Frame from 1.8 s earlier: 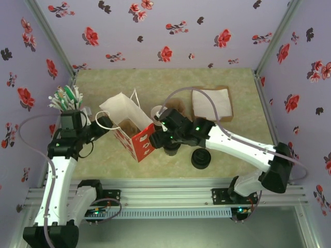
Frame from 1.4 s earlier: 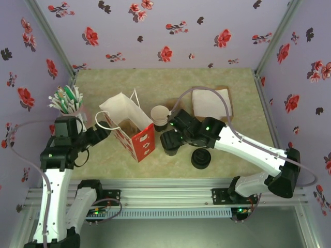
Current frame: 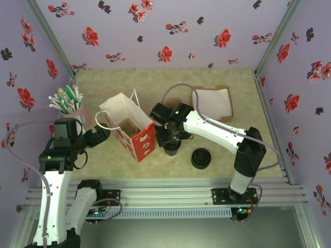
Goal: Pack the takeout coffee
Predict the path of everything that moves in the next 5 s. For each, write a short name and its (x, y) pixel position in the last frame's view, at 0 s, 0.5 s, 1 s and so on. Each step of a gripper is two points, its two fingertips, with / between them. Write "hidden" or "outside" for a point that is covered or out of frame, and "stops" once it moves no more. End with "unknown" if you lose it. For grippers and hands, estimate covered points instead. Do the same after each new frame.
black coffee cup with lid: (171, 146) (171, 146) (171, 146) (172, 146) (174, 147) (177, 150) (179, 151) stops
robot's left gripper: (86, 140)/(103, 129) (86, 139)/(103, 129) (86, 139)/(103, 129) (86, 140)/(103, 129) (86, 140)/(103, 129) (86, 140)/(103, 129) (86, 140)/(103, 129) (86, 140)/(103, 129) (86, 140)/(103, 129) (85, 140)/(102, 129) (76, 135)/(95, 124)
robot's right gripper: (164, 143)/(180, 138) (163, 144)/(179, 138) (163, 143)/(179, 137) (164, 143)/(179, 138) (166, 144)/(180, 138) (170, 149)/(185, 143) (171, 150)/(186, 144) stops

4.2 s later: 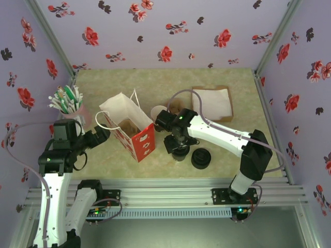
red and white paper bag: (128, 128) (128, 128) (128, 128) (128, 128) (128, 128) (129, 128) (132, 130) (138, 133) (142, 135) (143, 136) (144, 140)
black coffee cup with lid: (180, 151) (180, 151) (180, 150) (180, 148) (177, 146) (175, 144) (174, 141) (174, 140) (175, 138) (161, 133) (152, 130)
brown pulp cup carrier: (132, 134) (132, 134) (132, 134) (132, 134) (132, 134) (133, 134) (136, 136) (141, 139) (145, 140) (145, 141) (147, 144)
robot's left gripper: (86, 140)/(103, 129) (83, 140)/(100, 129) (73, 124)/(92, 114) (77, 97)/(89, 90) (84, 100)/(93, 94) (93, 107)/(101, 102) (103, 111)/(110, 107) (117, 112)/(124, 108) (120, 112)/(128, 109) (118, 115)/(126, 111) (118, 122)/(126, 118)
robot's right gripper: (172, 150)/(187, 144) (173, 150)/(187, 145) (173, 148)/(187, 143) (174, 147)/(188, 142) (175, 148)/(188, 142) (175, 144)/(189, 137) (176, 141)/(190, 134) (180, 142)/(193, 135) (183, 140)/(195, 133) (167, 134)/(180, 127) (155, 130)/(168, 122)

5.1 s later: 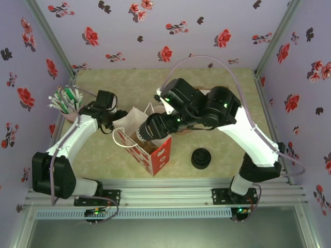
black coffee cup with lid: (150, 130) (148, 130) (147, 131) (146, 133) (146, 136) (148, 138) (150, 142) (152, 144) stops
robot's left gripper: (119, 122)/(126, 119) (119, 122)/(127, 119) (120, 122)/(127, 119) (120, 122)/(127, 119) (120, 122)/(127, 118) (120, 122)/(127, 118) (121, 122)/(128, 118) (125, 122)/(132, 119) (125, 124)/(133, 121) (113, 122)/(126, 115) (108, 123)/(124, 114)
robot's right gripper: (153, 130)/(167, 122) (148, 131)/(161, 123) (144, 132)/(157, 123) (141, 135)/(154, 126) (141, 137)/(154, 128) (142, 141)/(155, 132) (144, 145)/(156, 136) (147, 146)/(159, 137) (147, 147)/(159, 139) stops

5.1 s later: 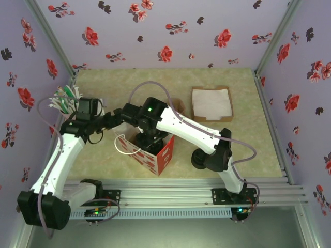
black coffee cup with lid: (152, 145) (153, 146) (153, 146) (154, 145) (156, 145) (158, 145) stops
robot's left gripper: (107, 123)/(122, 115) (94, 136)/(105, 130) (104, 153)/(109, 152) (117, 145)/(122, 142) (120, 137)/(124, 134) (109, 135)/(120, 130) (96, 136)/(113, 129) stops
robot's right gripper: (147, 149)/(158, 140) (148, 148)/(159, 139) (148, 148)/(159, 139) (150, 148)/(161, 139) (152, 146)/(163, 137) (154, 148)/(164, 139) (156, 149)/(166, 140) stops

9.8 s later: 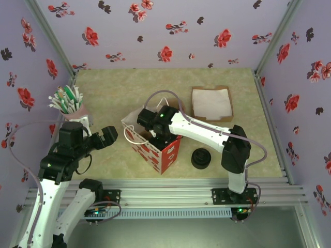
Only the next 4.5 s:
robot's right gripper: (157, 153)/(167, 146) (157, 153)/(167, 146) (157, 153)/(167, 146) (157, 152)/(168, 146) (157, 153)/(168, 145) (155, 154)/(168, 146) (155, 155)/(169, 145) (154, 153)/(169, 142) (152, 150)/(169, 139) (151, 147)/(168, 135)

